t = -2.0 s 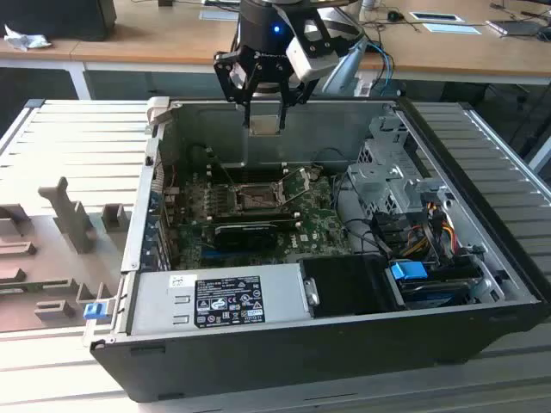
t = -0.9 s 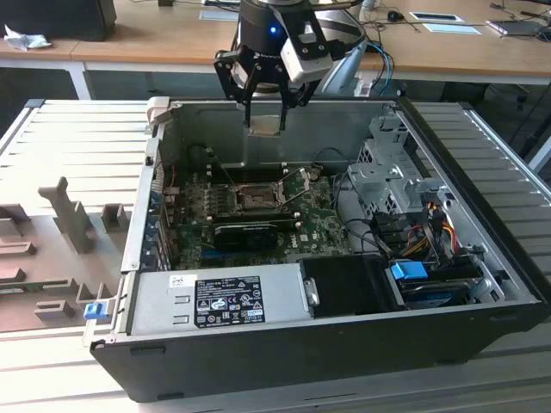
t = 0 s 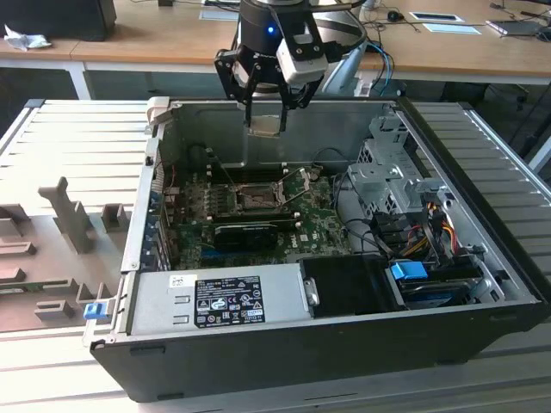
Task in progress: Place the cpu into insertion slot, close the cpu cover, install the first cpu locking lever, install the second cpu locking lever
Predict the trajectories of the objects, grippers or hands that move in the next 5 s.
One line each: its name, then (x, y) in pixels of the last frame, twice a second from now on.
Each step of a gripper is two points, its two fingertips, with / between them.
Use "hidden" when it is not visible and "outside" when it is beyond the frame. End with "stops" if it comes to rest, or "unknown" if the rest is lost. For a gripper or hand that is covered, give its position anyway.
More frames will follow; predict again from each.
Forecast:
gripper: (282, 136)/(252, 133) (283, 137)/(253, 132) (283, 138)/(254, 132) (284, 139)/(255, 132) (284, 140)/(257, 132) (284, 142)/(259, 132) (284, 143)/(259, 133) (284, 145)/(259, 134) stops

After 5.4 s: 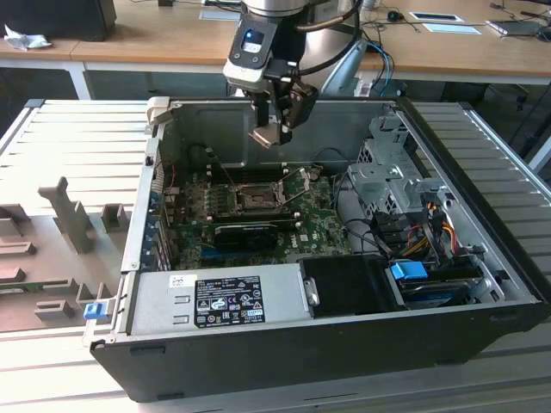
silver cpu chip: (269, 135) (268, 137) (265, 139) (262, 140) (260, 142) (259, 145) (257, 147) (257, 150) (257, 151) stops
gripper: (284, 150)/(265, 136) (284, 153)/(267, 137) (283, 155)/(269, 138) (276, 157)/(263, 140) (275, 160)/(264, 142) (274, 163)/(265, 144) (274, 165)/(265, 147) (273, 168)/(265, 150) (272, 170)/(266, 151) stops

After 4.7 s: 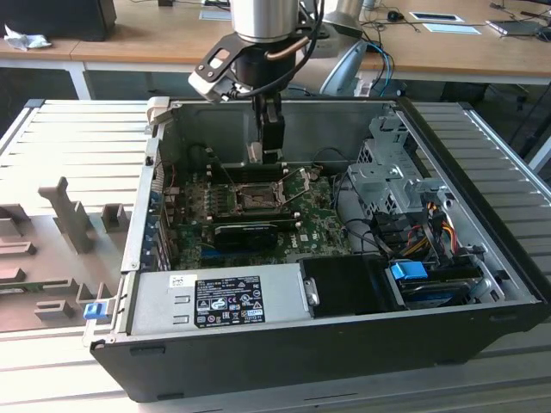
silver cpu chip: (256, 152) (255, 156) (254, 160) (254, 164) (254, 168) (253, 173) (253, 177) (252, 180) (252, 183) (251, 187) (251, 189)
gripper: (272, 171)/(267, 152) (271, 173)/(268, 154) (270, 178)/(267, 159) (270, 184)/(266, 165) (269, 186)/(266, 167) (269, 191)/(265, 173) (268, 195)/(265, 176) (267, 197)/(264, 178) (267, 198)/(263, 180) (265, 204)/(262, 186) (264, 207)/(261, 189)

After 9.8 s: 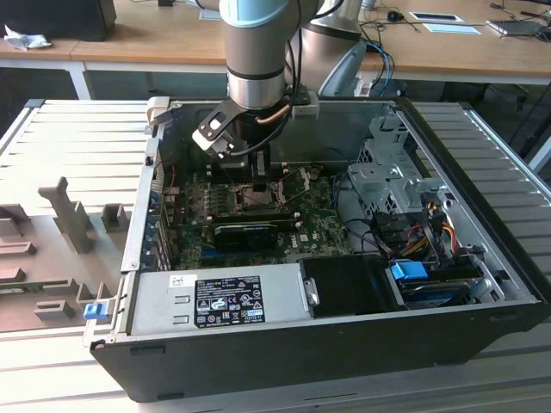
gripper: (263, 197)/(263, 197) (263, 197)/(263, 197) (268, 197)/(268, 197) (268, 193)/(268, 193) (269, 187)/(269, 187) (274, 186)/(274, 186) (275, 183)/(275, 182) (281, 182)/(281, 182) (288, 182)/(288, 182) (293, 182)/(293, 181) (297, 181)/(297, 181)

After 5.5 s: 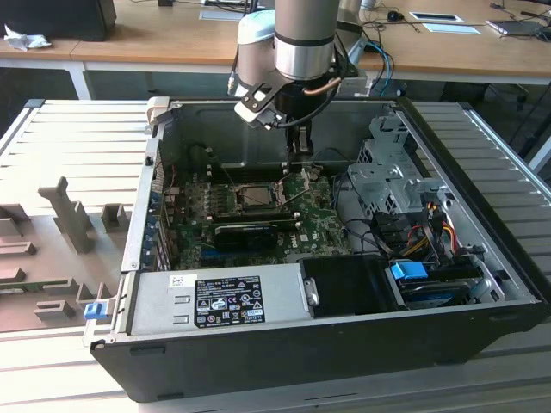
gripper: (298, 178)/(298, 178) (306, 177)/(306, 177) (312, 177)/(312, 177) (318, 176)/(317, 176) (324, 176)/(324, 176) (325, 176)/(325, 176) (326, 179)/(326, 179) (325, 183)/(324, 183) (320, 185)/(320, 185) (311, 185)/(311, 185) (305, 186)/(305, 185)

